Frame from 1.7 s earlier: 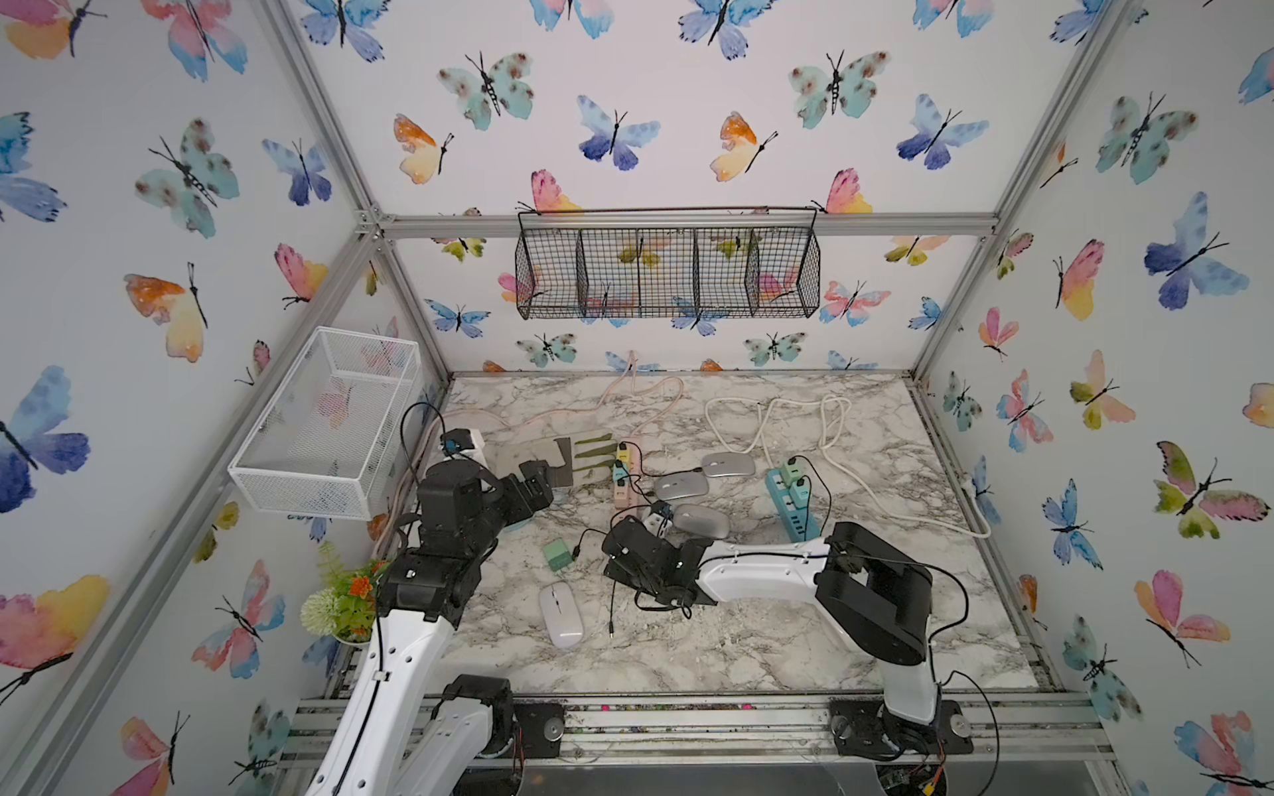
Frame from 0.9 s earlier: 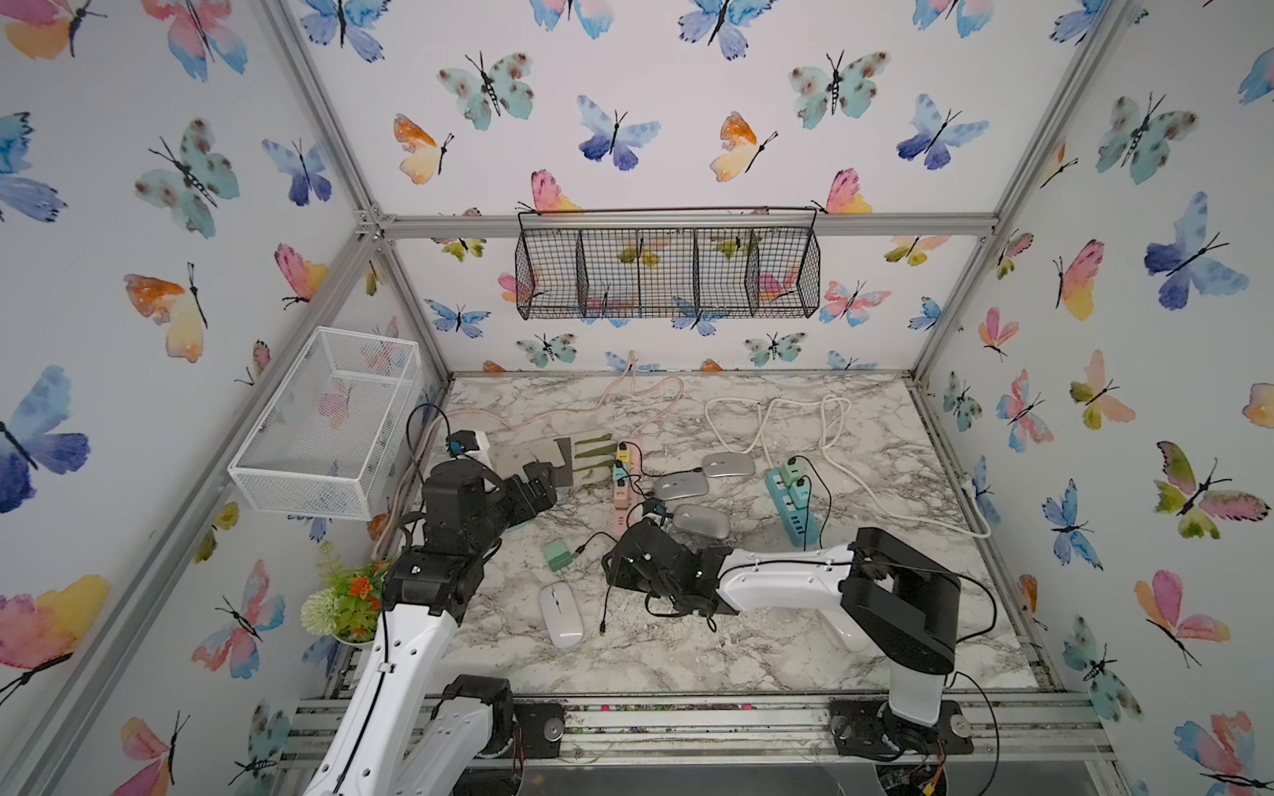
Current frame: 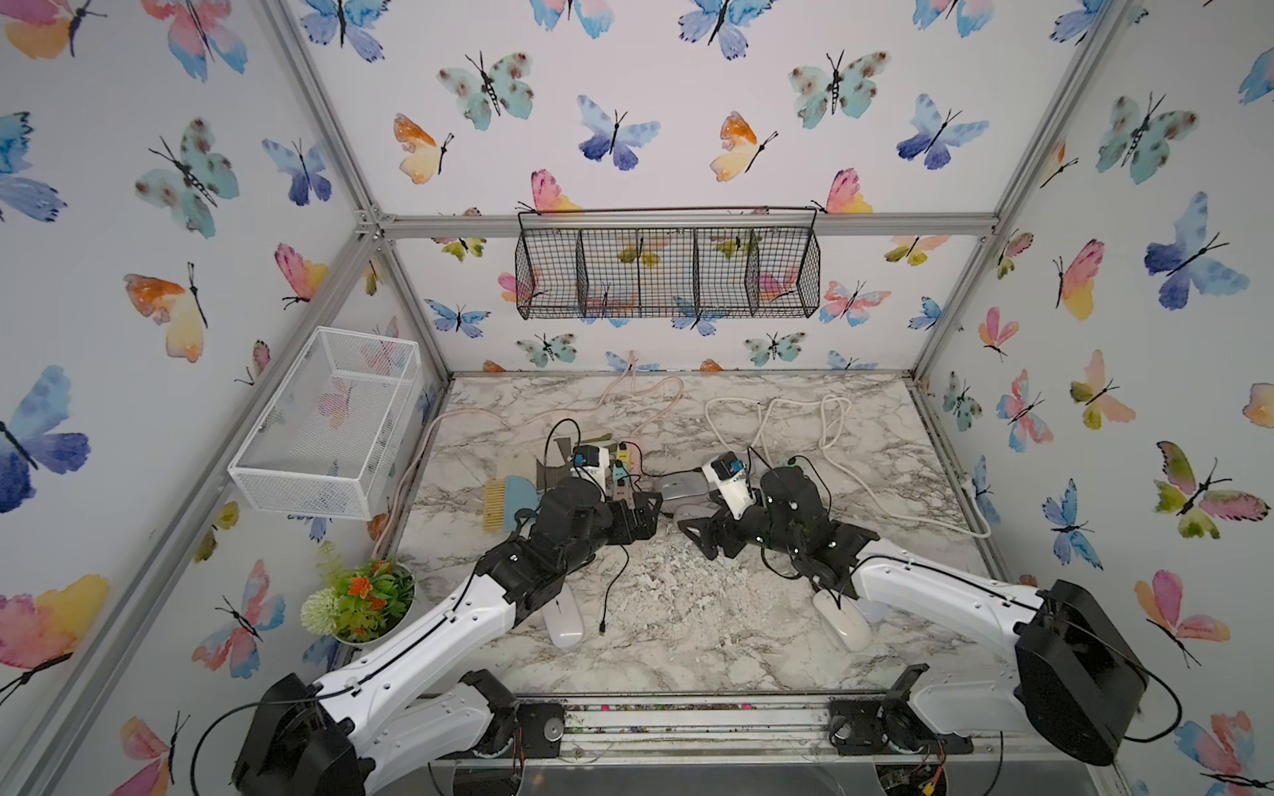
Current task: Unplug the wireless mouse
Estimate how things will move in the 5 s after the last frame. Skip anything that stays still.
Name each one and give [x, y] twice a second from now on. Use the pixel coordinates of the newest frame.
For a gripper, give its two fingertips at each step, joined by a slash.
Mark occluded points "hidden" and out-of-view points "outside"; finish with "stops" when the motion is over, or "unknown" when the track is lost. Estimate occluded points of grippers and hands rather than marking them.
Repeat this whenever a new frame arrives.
silver wireless mouse: [699, 521] [699, 521] [699, 521] [699, 521] [698, 522] [694, 523] [686, 533] [679, 537] [681, 541] [690, 555] [695, 563]
robot's left gripper: [610, 499]/[658, 496] [589, 499]/[630, 486] [548, 506]/[584, 485] [554, 515]/[590, 494] [552, 510]/[588, 490] [563, 488]/[597, 475] [620, 511]/[648, 501] [637, 511]/[655, 504] [650, 500]/[654, 499] [651, 499]/[653, 498] [643, 481]/[645, 480]
robot's right gripper: [677, 527]/[705, 499] [678, 532]/[701, 504] [691, 540]/[710, 508] [689, 537]/[704, 510] [694, 546]/[705, 524] [692, 542]/[702, 519] [679, 560]/[689, 535] [669, 558]/[682, 531] [670, 558]/[682, 531] [670, 556]/[685, 531] [683, 585]/[702, 566]

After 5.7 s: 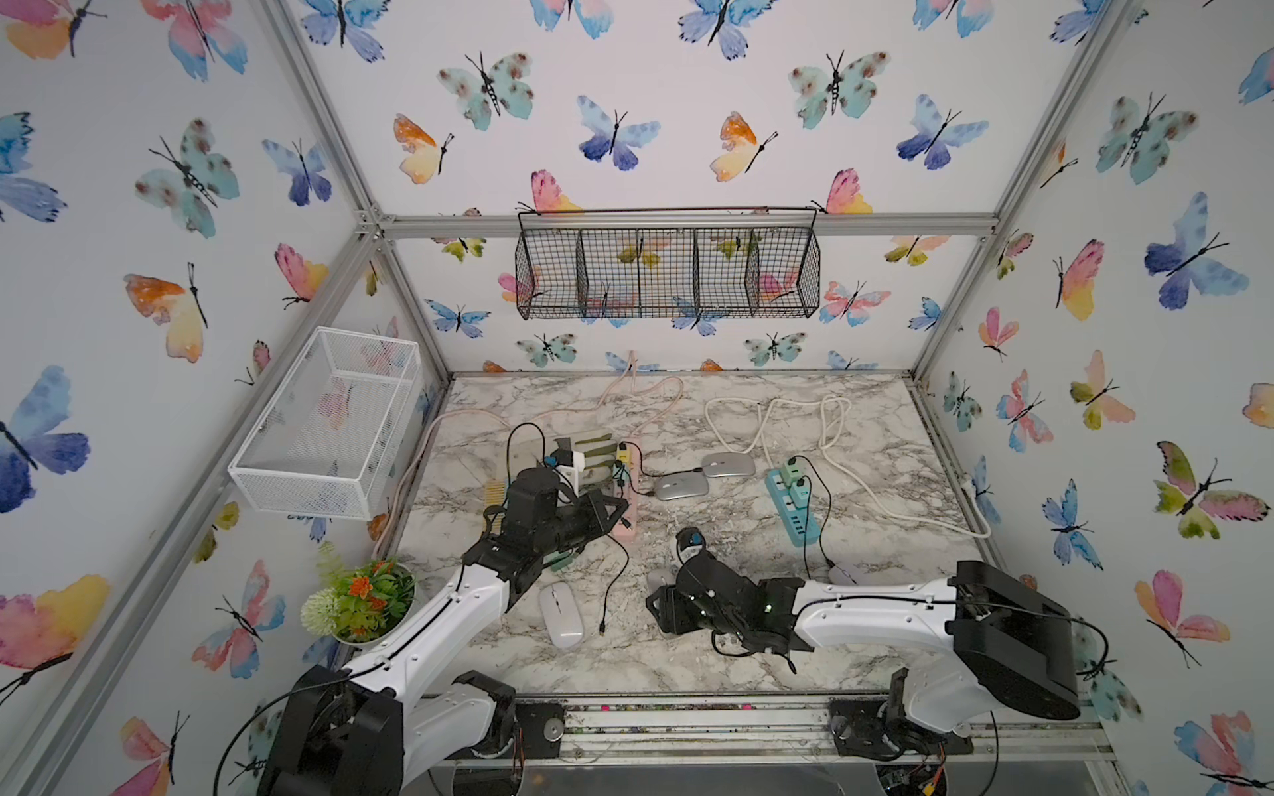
robot's left gripper: [625, 504]/[626, 504] [616, 513]/[617, 512] [613, 518]/[615, 517] [611, 521]/[612, 520] [612, 541]/[615, 540] [604, 541]/[625, 536] [603, 504]/[634, 502] [602, 497]/[633, 497] [615, 493]/[631, 494] stops
robot's right gripper: [646, 606]/[674, 600] [628, 615]/[657, 612] [626, 616]/[655, 614] [621, 616]/[656, 613] [653, 565]/[685, 562] [691, 532]/[720, 530] [698, 519]/[718, 513] [701, 526]/[721, 518] [701, 526]/[720, 518] [680, 536]/[698, 536] [643, 534]/[656, 537]

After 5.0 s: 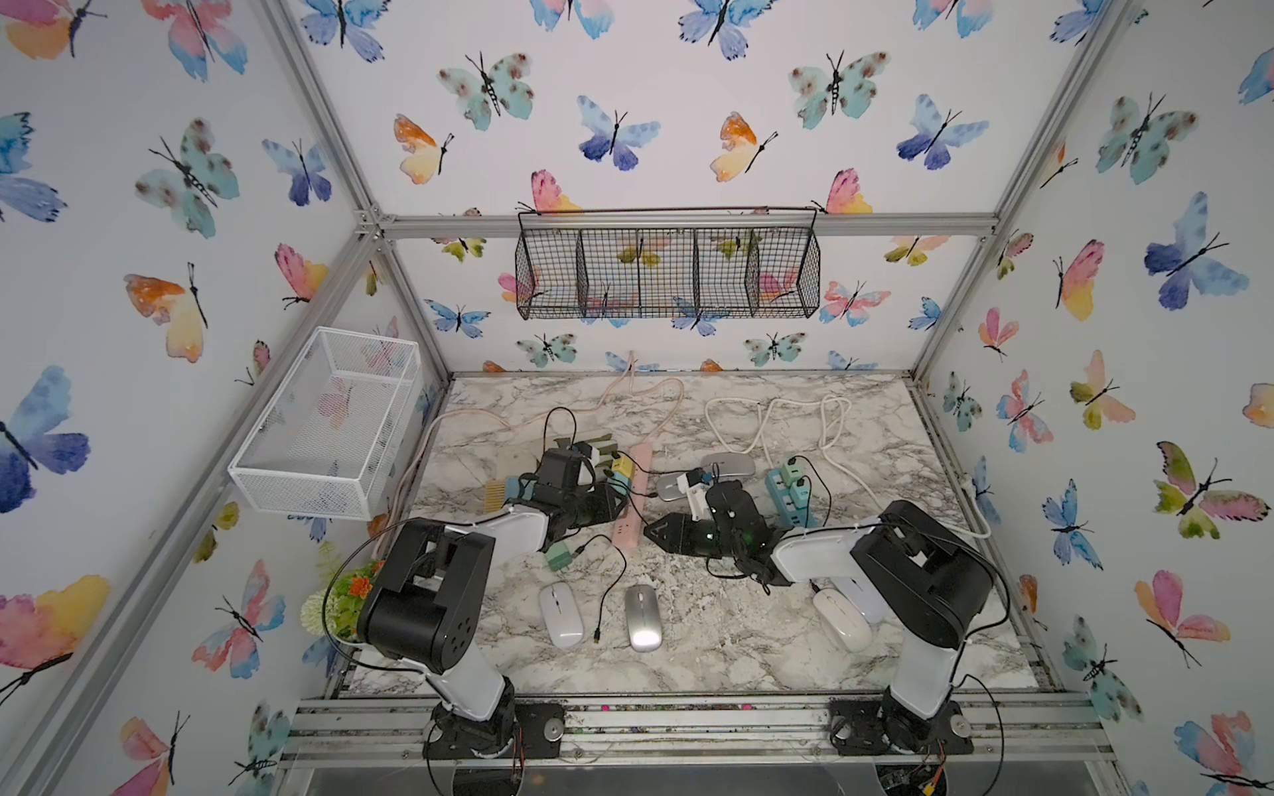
robot's right gripper: [642, 534]/[656, 537] [626, 540]/[640, 545] [621, 528]/[633, 534] [619, 529]/[627, 535] [620, 531]/[628, 537] [621, 530]/[628, 536] [621, 532]/[628, 538] [620, 533]/[628, 539] [631, 525]/[638, 531] [617, 517]/[624, 523] [644, 527]/[662, 535]

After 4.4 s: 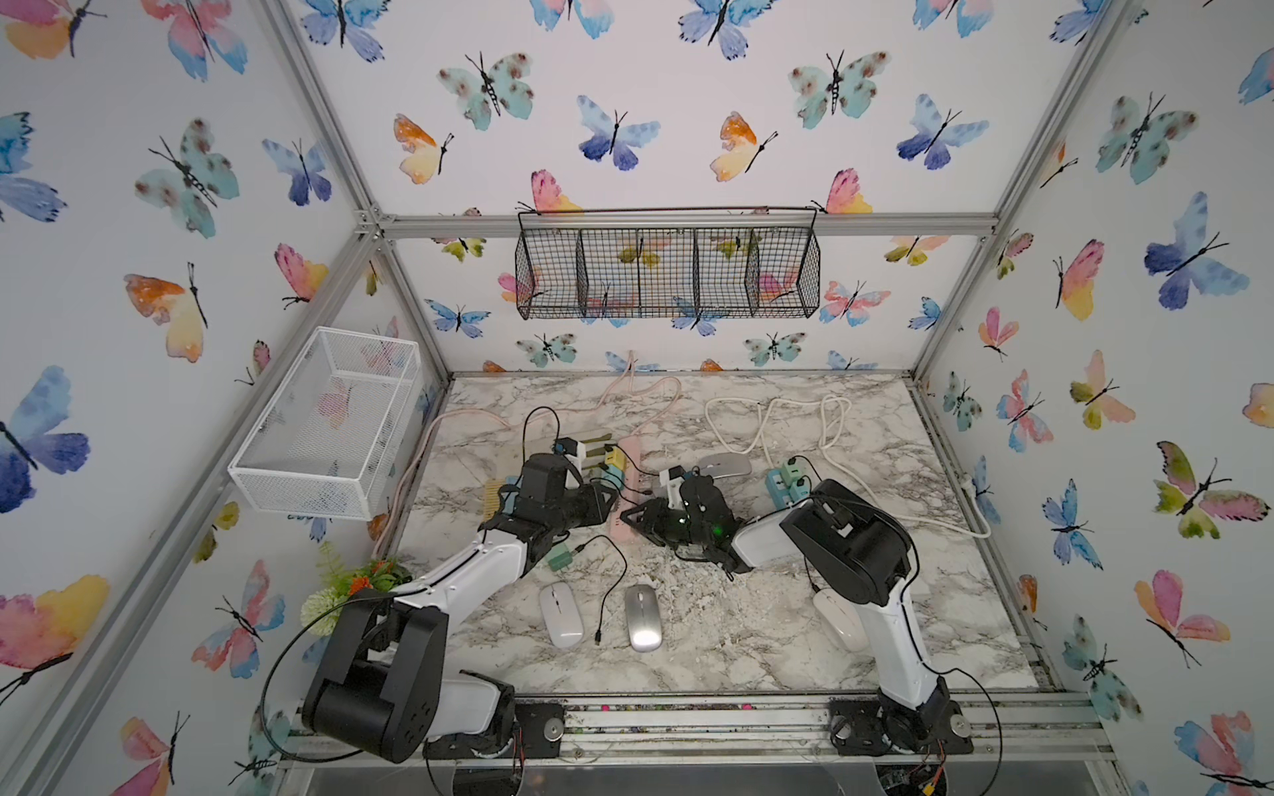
pink USB charger: [609, 496] [611, 494] [615, 476] [642, 456] [654, 448] [657, 450] [659, 452] [661, 454] [664, 457] stops
robot's left gripper: [604, 496]/[615, 495] [605, 496]/[616, 494] [607, 474]/[619, 475] [645, 442]/[655, 449] [656, 446]/[663, 453] [658, 447]/[665, 453] [660, 449]/[668, 455] [662, 453]/[669, 459] [653, 440]/[663, 448] [654, 437]/[658, 440] [649, 440]/[653, 443]
robot's right gripper: [620, 519]/[627, 525] [634, 523]/[651, 533] [677, 502]/[704, 494] [698, 486]/[732, 452] [661, 492]/[685, 448] [647, 482]/[666, 445] [643, 480]/[660, 445] [643, 476]/[656, 449] [648, 473]/[663, 445] [648, 474]/[664, 447] [654, 480]/[670, 453]

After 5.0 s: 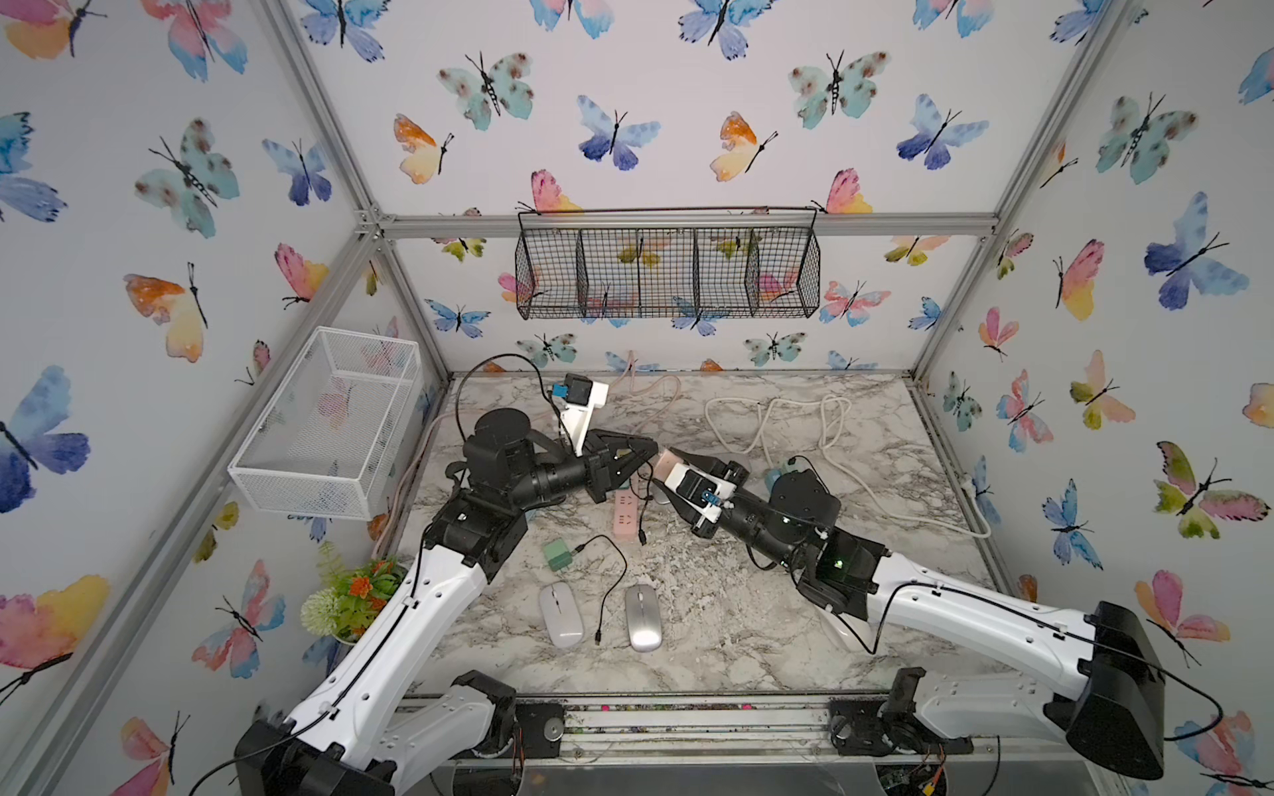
pink USB charger: [667, 466] [664, 502] [650, 543] hidden hidden [639, 557] stops
short black USB cable: [643, 499] [613, 486] [572, 496] [549, 499] [552, 499] [560, 499] [613, 497] [654, 502] [657, 506] [659, 509] [670, 525]
robot's left gripper: [649, 440]/[653, 443] [612, 426]/[616, 428] [551, 462]/[558, 461] [517, 471]/[523, 468] [520, 471]/[525, 469] [531, 471]/[537, 469] [616, 465]/[621, 465] [653, 462]/[658, 464] [655, 463]/[660, 465] [656, 465]/[661, 467] [591, 468]/[628, 471]
robot's right gripper: [654, 480]/[670, 453] [664, 510]/[679, 486] [641, 550]/[658, 535] [623, 552]/[643, 544] [623, 561]/[647, 554] [626, 547]/[652, 534] [656, 504]/[671, 483] [652, 514]/[660, 492] [652, 503]/[657, 489] [655, 493]/[655, 491] [671, 489]/[672, 488]

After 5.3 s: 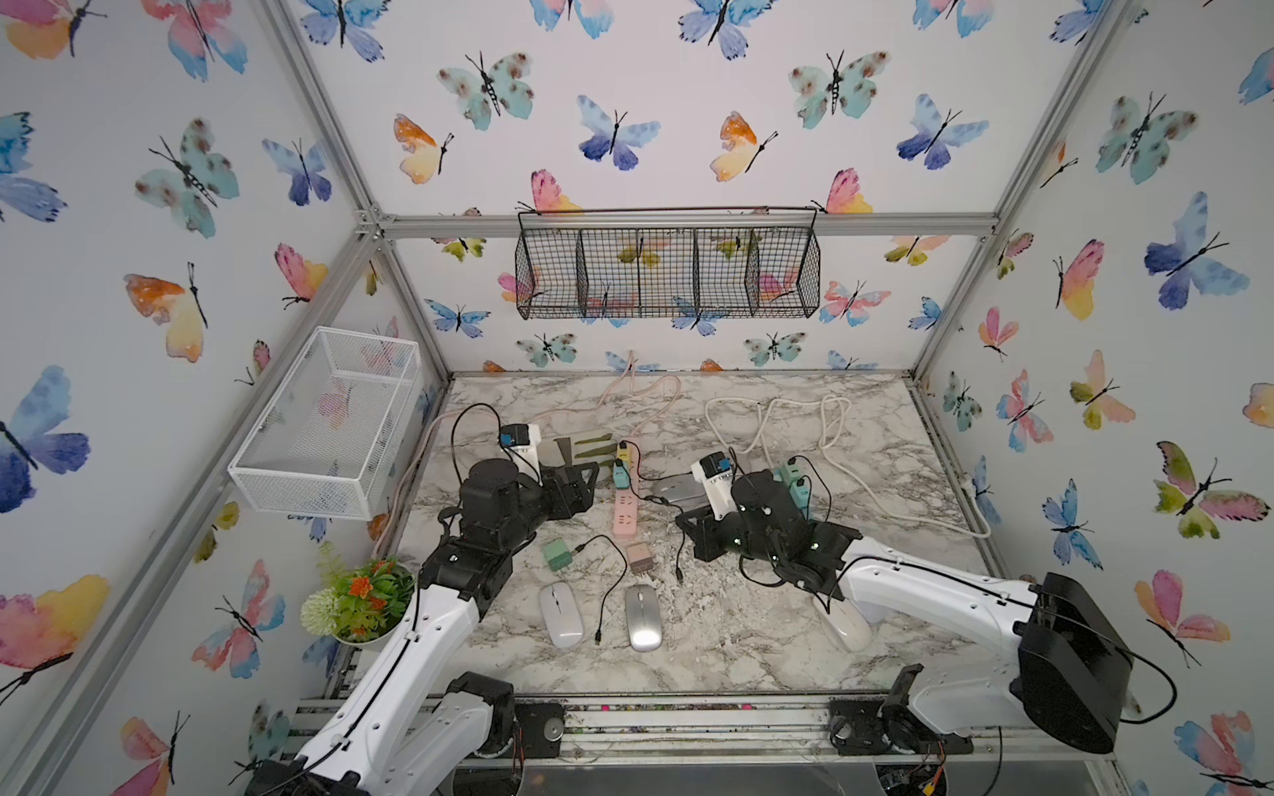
grey wireless mouse: [679, 488] [679, 488] [679, 488] [679, 488] [679, 488] [679, 488] [679, 495] [678, 502] [676, 507] stops
short black USB cable: [677, 535] [678, 562] [680, 583] stops
robot's left gripper: [557, 472]/[598, 467] [553, 477]/[598, 470] [554, 480]/[599, 471] [558, 484]/[601, 473] [605, 507]/[646, 501] [592, 507]/[629, 494] [583, 506]/[619, 492] [563, 509]/[591, 488] [554, 510]/[578, 487] [553, 509]/[581, 487] [590, 513]/[621, 496]
robot's right gripper: [675, 524]/[677, 523] [685, 562]/[687, 562] [674, 580]/[683, 580] [667, 567]/[693, 555] [679, 491]/[708, 476] [662, 481]/[685, 469] [668, 503]/[688, 489] [662, 528]/[680, 505] [667, 531]/[682, 507] [672, 533]/[685, 511] [671, 544]/[684, 524]

